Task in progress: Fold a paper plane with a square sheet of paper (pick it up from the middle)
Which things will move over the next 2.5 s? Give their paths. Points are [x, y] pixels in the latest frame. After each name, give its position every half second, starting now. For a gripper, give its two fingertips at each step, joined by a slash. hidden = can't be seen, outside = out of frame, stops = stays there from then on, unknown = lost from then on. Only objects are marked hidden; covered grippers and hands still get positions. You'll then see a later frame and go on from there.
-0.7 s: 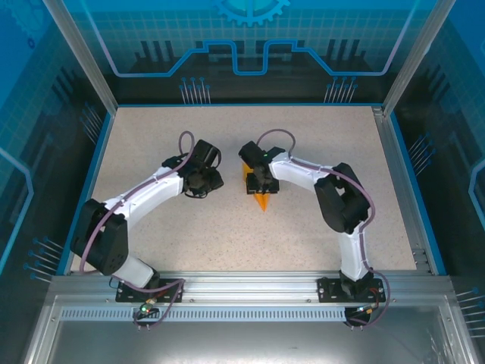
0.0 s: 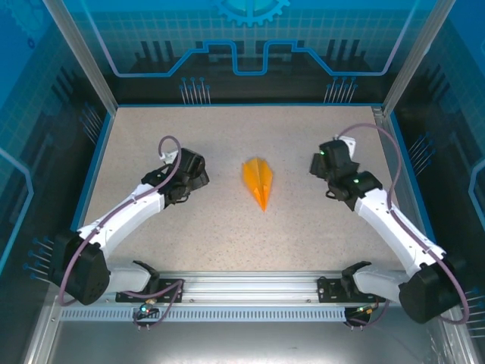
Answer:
robot's left gripper: [176, 184]/[198, 174] [139, 178]/[165, 168] [147, 174]/[173, 170] [152, 172]/[177, 168] stops
robot's right gripper: [319, 160]/[343, 166] [330, 174]/[352, 175] [320, 166]/[342, 165] [315, 170]/[340, 167] stops

